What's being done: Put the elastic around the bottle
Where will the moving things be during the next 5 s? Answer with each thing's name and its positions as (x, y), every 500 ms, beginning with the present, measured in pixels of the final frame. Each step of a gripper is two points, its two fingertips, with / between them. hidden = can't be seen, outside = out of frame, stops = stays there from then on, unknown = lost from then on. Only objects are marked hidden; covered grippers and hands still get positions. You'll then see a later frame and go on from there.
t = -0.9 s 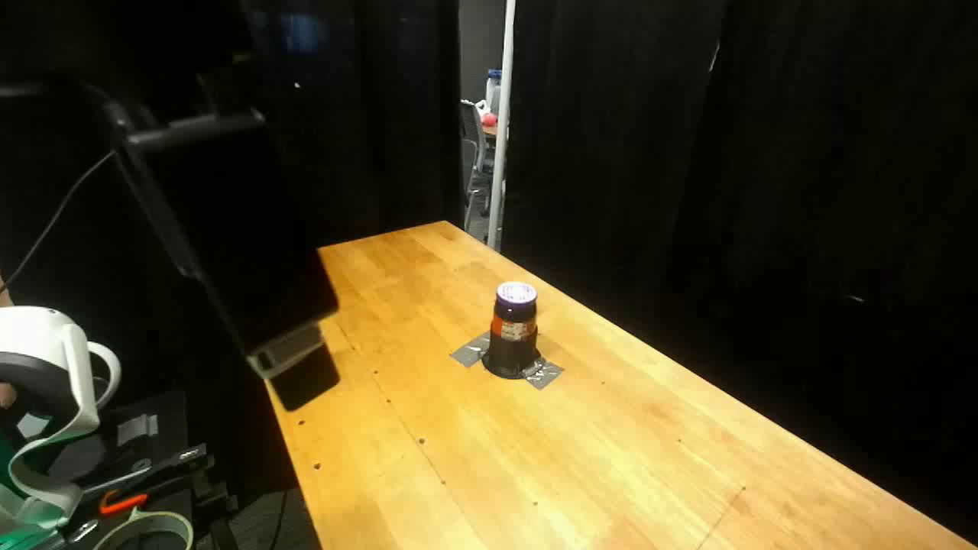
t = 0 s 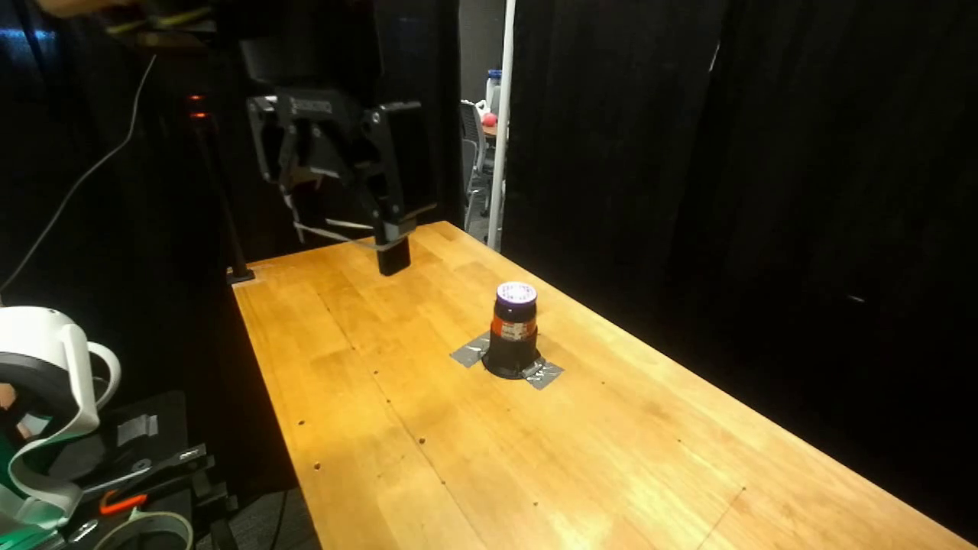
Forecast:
white elastic band: (348, 232) (414, 237) (479, 242) (527, 268) (545, 290) (541, 294) (538, 295) (528, 299) (518, 305) (509, 311) (498, 322)
gripper: (395, 275)/(319, 246) (455, 245)/(395, 227) (505, 258)/(462, 239) (548, 285)/(511, 263) (562, 315)/(525, 290) (554, 318)/(518, 292) (553, 318)/(517, 292) (542, 320)/(507, 293) (532, 328)/(496, 299) (526, 333)/(491, 303) (512, 350)/(476, 319)

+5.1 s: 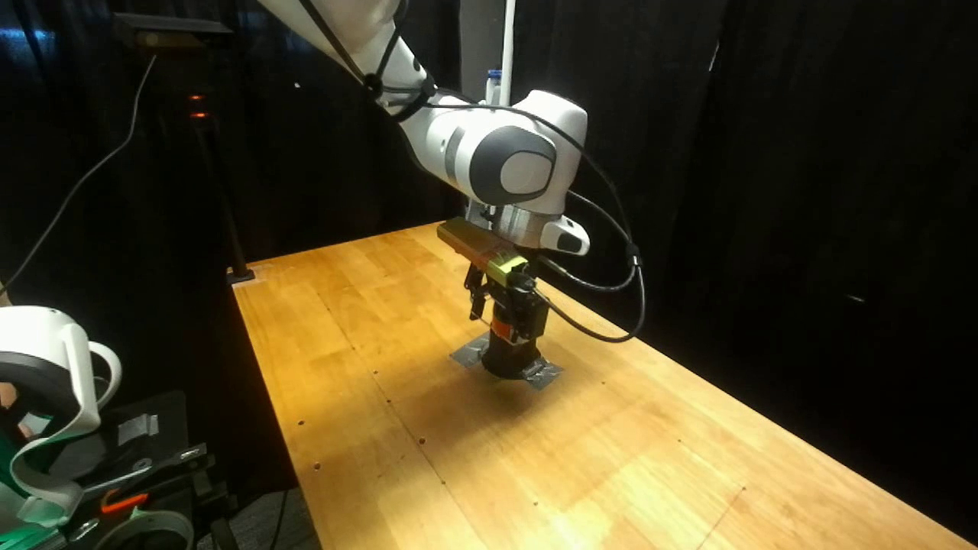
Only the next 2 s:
gripper: (512, 352)/(476, 321) (509, 351)/(489, 335) (502, 341)/(501, 340) (486, 291)/(483, 290) (484, 328)/(481, 326)

